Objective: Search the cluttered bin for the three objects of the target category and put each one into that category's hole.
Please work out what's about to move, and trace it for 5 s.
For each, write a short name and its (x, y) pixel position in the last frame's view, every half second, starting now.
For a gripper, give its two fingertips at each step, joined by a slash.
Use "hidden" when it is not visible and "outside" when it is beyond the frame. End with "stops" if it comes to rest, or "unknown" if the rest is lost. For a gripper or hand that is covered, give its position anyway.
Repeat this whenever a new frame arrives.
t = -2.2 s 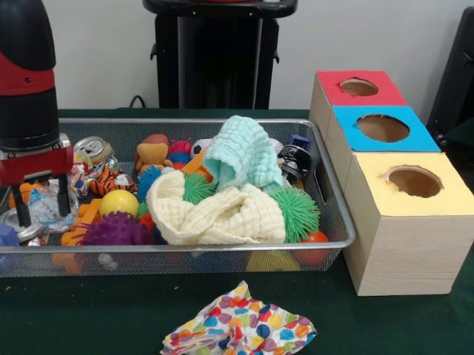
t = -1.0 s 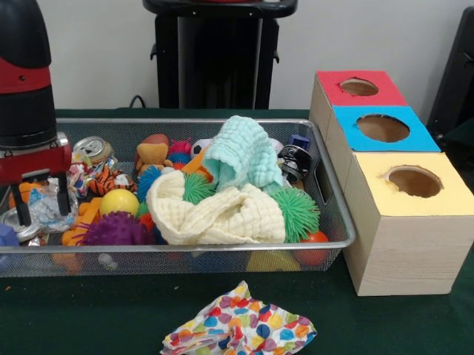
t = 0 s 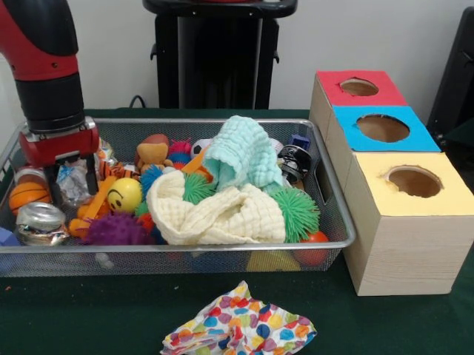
crushed clear plastic bottle: (76, 183) (79, 175) (72, 176) (70, 176) (70, 175) (70, 175) (70, 175) (70, 175) (70, 177) (69, 183) (68, 187)
crumpled polka-dot paper: (80, 159) (78, 155) (75, 154) (72, 155) (71, 154) (71, 154) (71, 154) (71, 154) (72, 156) (73, 161) (72, 164)
gripper: (88, 197)/(62, 206) (96, 193)/(72, 201) (85, 196)/(85, 196) (86, 191)/(86, 191) (75, 157)/(75, 157) (74, 133)/(47, 137) (74, 131)/(47, 136) (82, 138)/(57, 144) (100, 151)/(77, 159) (93, 160)/(70, 168) (85, 165)/(63, 173)

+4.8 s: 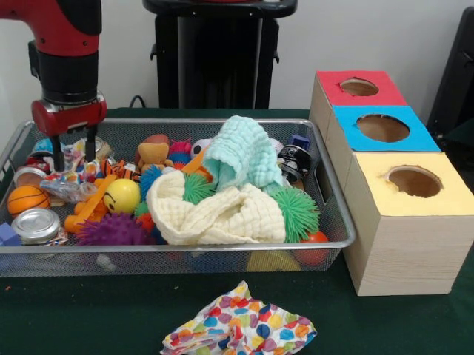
gripper: (86, 163)/(64, 171) (84, 165)/(62, 173) (69, 156)/(46, 162) (66, 151)/(41, 156) (83, 161)/(60, 167) (100, 178)/(77, 186) (89, 185)/(64, 192) (72, 178)/(46, 183) (66, 183)/(39, 189) (58, 205)/(34, 212) (53, 203)/(29, 211)

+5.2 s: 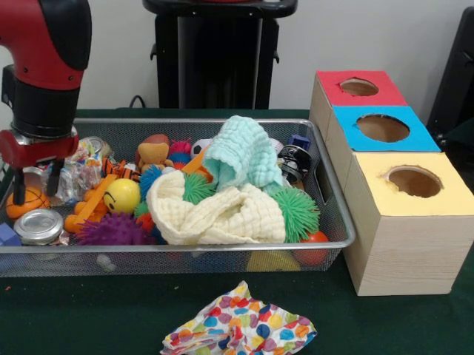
gripper: (45, 198)/(21, 205) (31, 183)/(6, 189) (28, 163)/(2, 169) (52, 150)/(25, 156) (82, 151)/(59, 158) (98, 159)/(78, 167) (97, 165)/(82, 176) (97, 166)/(84, 177) (97, 167)/(85, 178) (93, 173)/(81, 185) (93, 185)/(82, 197)

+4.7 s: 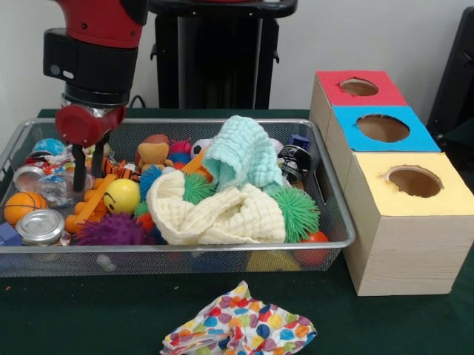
gripper: (95, 179)/(84, 191) (88, 186)/(77, 198) (65, 181)/(53, 193) (45, 175)/(32, 186) (37, 171)/(23, 182) (42, 163)/(29, 174) (68, 157)/(58, 169) (84, 163)/(77, 175) (86, 166)/(80, 178) (76, 162)/(69, 174) (74, 161)/(66, 173)

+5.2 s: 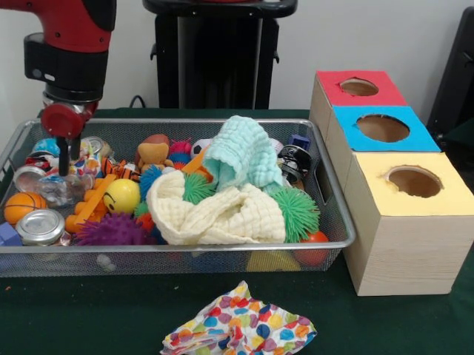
crushed clear plastic bottle: (64, 189) (64, 189) (61, 190) (56, 193) (53, 197) (52, 201) (47, 192) (44, 164) (66, 107) (119, 34) (148, 5)
small orange basketball: (25, 209) (25, 210) (25, 211) (24, 213) (22, 216) (20, 219) (20, 221) stops
crushed silver can: (42, 234) (42, 234) (42, 235) (41, 237) (42, 241) (43, 243) stops
crumpled polka-dot paper: (73, 163) (72, 166) (72, 170) (71, 173) stops
gripper: (75, 163)/(68, 175) (79, 172)/(72, 184) (77, 192)/(69, 204) (69, 203)/(60, 215) (61, 206)/(52, 218) (57, 211)/(55, 214) (56, 209)/(54, 213) (46, 179)/(43, 182) (69, 115)/(66, 118) (126, 38)/(123, 41) (156, 4)/(153, 6)

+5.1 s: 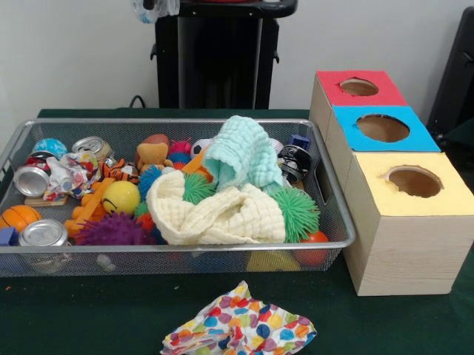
crushed clear plastic bottle: (153, 1) (165, 24) (220, 55) (279, 64) (269, 62) (253, 60) (279, 57) (298, 55) (327, 52) (353, 51) (363, 60)
gripper: (156, 5)/(153, 7) (167, 31)/(164, 33) (225, 67)/(222, 69) (286, 76)/(283, 78) (274, 71)/(270, 73) (255, 68)/(250, 69) (280, 66)/(276, 67) (298, 63)/(294, 65) (323, 59)/(319, 61) (356, 58)/(351, 60) (363, 70)/(358, 71)

